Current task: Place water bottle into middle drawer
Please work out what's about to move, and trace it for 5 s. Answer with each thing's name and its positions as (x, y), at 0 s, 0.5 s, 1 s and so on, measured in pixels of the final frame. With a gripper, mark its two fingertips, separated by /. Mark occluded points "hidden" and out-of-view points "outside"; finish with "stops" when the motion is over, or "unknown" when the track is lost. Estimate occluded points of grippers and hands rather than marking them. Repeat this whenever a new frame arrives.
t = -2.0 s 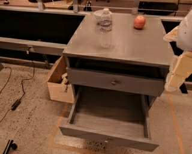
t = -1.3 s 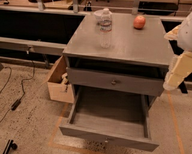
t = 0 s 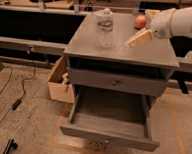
clear plastic water bottle: (106, 29) (106, 29) (106, 29) (106, 29) (106, 29) (106, 29) (106, 29) (106, 29) (107, 27) (110, 27) (113, 31)
white robot gripper with yellow fingers: (126, 45)/(146, 12) (117, 37)/(138, 9) (115, 38)/(137, 11) (113, 42)/(135, 17) (109, 45)/(130, 22) (104, 46)/(125, 25) (99, 45)/(120, 25) (97, 41)/(116, 23) (99, 34)/(112, 22) (103, 32)/(110, 23) (106, 36)/(114, 27)

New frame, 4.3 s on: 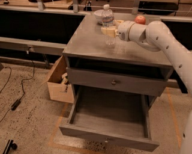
clear plastic water bottle: (109, 26) (112, 30) (115, 33) (117, 37) (117, 45) (113, 58) (106, 75) (102, 81) (102, 88) (103, 95) (105, 103)
white robot gripper with yellow fingers: (102, 30)/(109, 22) (105, 35)/(113, 26) (108, 40)/(116, 30) (110, 44)/(119, 33) (109, 51)/(119, 40) (105, 63)/(116, 54) (98, 80)/(109, 70) (95, 87)/(105, 75) (96, 94)/(104, 81) (100, 102)/(105, 88) (102, 110)/(106, 95)

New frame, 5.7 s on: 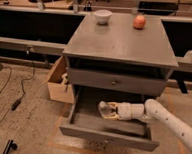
clear plastic water bottle: (105, 110) (104, 110) (100, 110) (98, 111) (97, 111) (95, 111) (93, 111) (93, 117) stops
white robot gripper with yellow fingers: (103, 117)/(106, 104) (101, 117)/(104, 105) (98, 115)/(101, 104) (95, 116)/(100, 105) (93, 116)/(98, 106) (92, 117)/(97, 105) (90, 120)/(96, 104) (92, 126)/(98, 99) (94, 125)/(100, 98) (96, 124)/(101, 96) (100, 124)/(106, 95)

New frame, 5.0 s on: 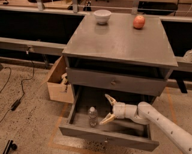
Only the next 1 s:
white robot gripper with yellow fingers: (100, 124)/(106, 95) (109, 124)/(115, 94) (120, 127)/(127, 94)

